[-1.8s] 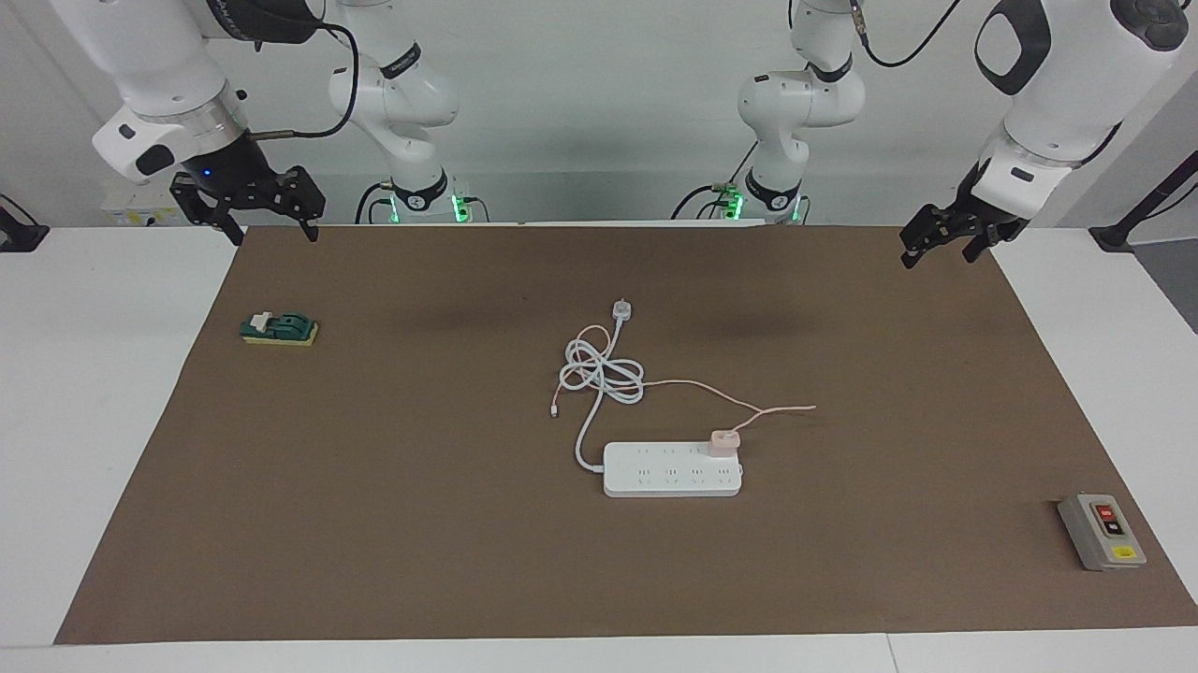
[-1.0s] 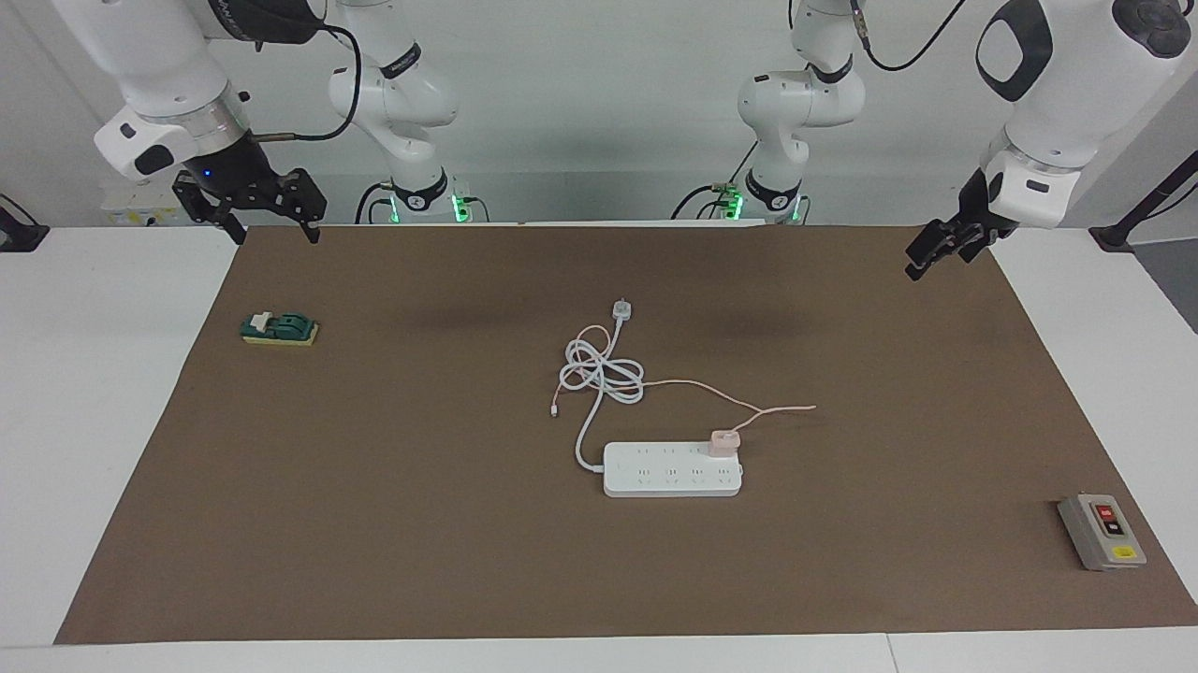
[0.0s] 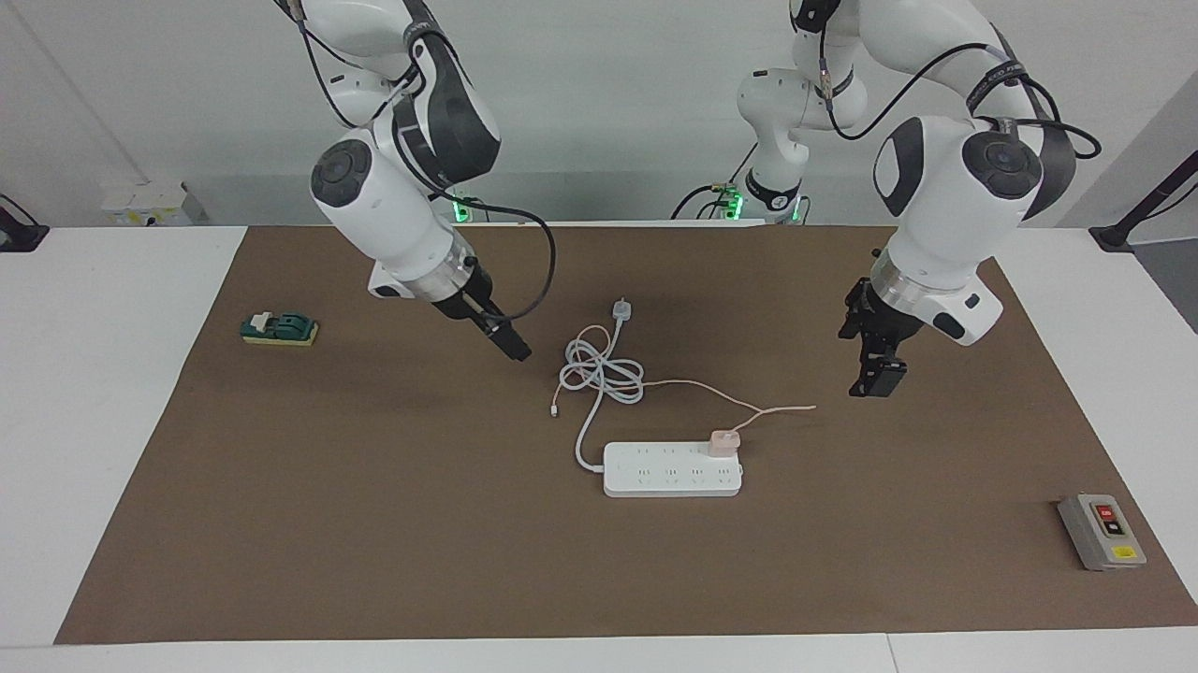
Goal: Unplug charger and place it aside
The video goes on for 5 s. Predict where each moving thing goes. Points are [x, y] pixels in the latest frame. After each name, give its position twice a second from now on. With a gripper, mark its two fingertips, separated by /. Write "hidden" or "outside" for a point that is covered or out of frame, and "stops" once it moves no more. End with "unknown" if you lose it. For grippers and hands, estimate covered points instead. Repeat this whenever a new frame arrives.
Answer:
robot's left gripper: [860, 392]/[847, 340] [814, 436]/[798, 382] [746, 464]/[730, 412] [728, 469]/[715, 418] [730, 471]/[720, 419] [736, 472]/[730, 427] [733, 463]/[730, 438] stops
robot's right gripper: [495, 320]/[524, 355] [573, 371]/[586, 419] [610, 415]/[616, 467] [634, 433]/[643, 484] [632, 442]/[642, 491] stops

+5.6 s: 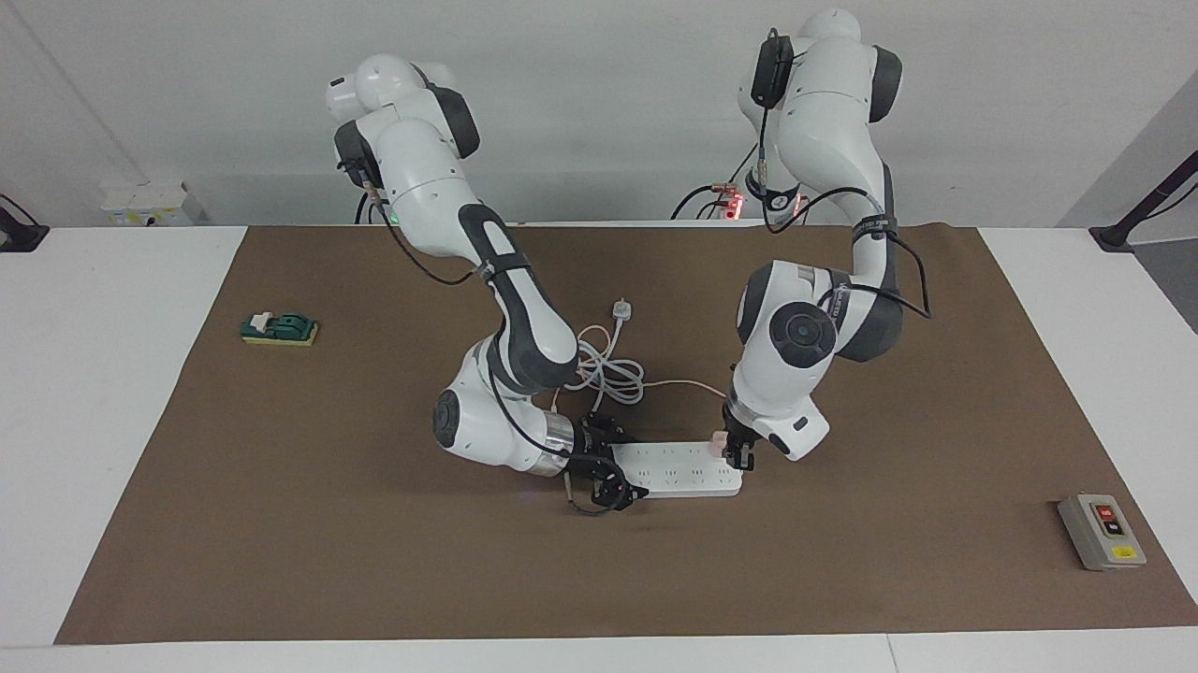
pink charger: [726, 443] [743, 392] [741, 382] [765, 380] [850, 376] [901, 351] [906, 319] [900, 329] [900, 364] [900, 376] [900, 376]
robot's left gripper: [731, 454]/[731, 439] [755, 400]/[754, 384] [751, 392]/[753, 376] [772, 391]/[780, 377] [844, 386]/[858, 377] [910, 353]/[926, 349] [904, 312]/[920, 310] [898, 326]/[912, 328] [896, 353]/[912, 355] [893, 352]/[935, 355] [925, 332]/[968, 330]
robot's right gripper: [633, 446]/[644, 492] [633, 446]/[644, 492] [633, 446]/[644, 492] [637, 448]/[647, 495] [642, 442]/[651, 491] [595, 428]/[598, 479] [533, 412]/[534, 465] [474, 385]/[482, 432] [410, 370]/[437, 403] [330, 341]/[384, 351] [268, 296]/[338, 292]

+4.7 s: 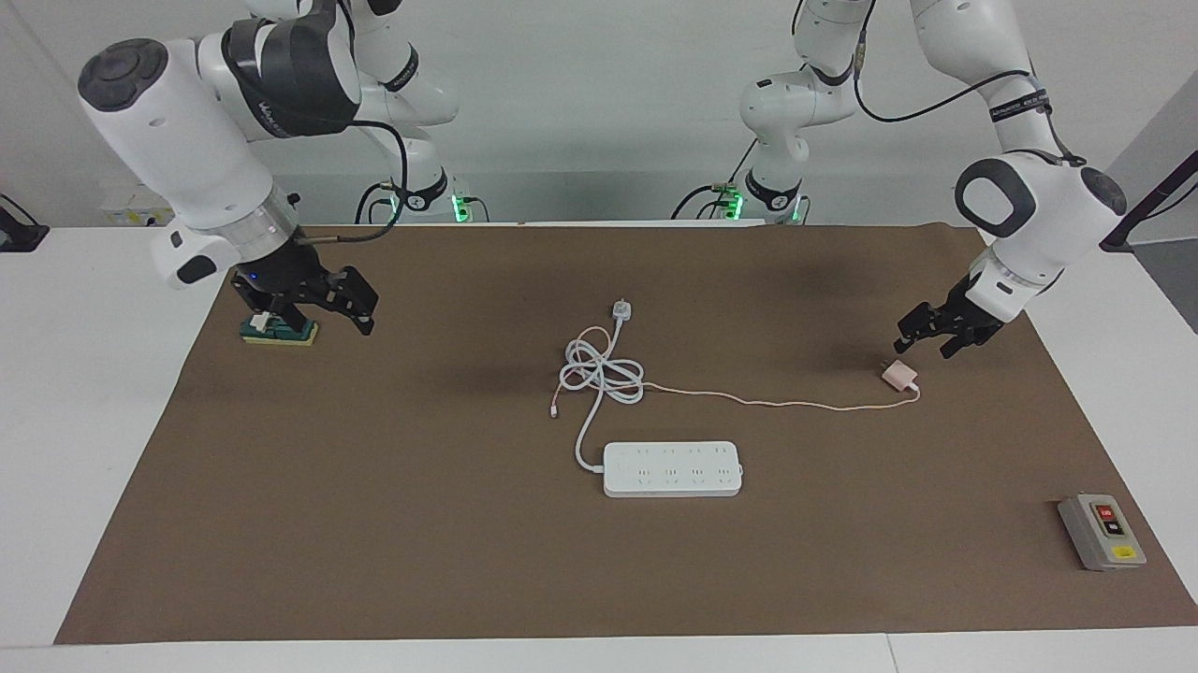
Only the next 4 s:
robot's left gripper: [903, 349]/[947, 353] [935, 316]/[979, 308] [958, 252]/[1008, 239] [943, 242]/[997, 230] [933, 256]/[989, 247] [921, 259]/[978, 253] [916, 261]/[973, 255] [906, 260]/[965, 258] [905, 257]/[963, 255]
robot's right gripper: [300, 324]/[364, 326] [254, 264]/[327, 257] [254, 209]/[325, 201] [240, 234]/[309, 228] [236, 245]/[304, 240] stops

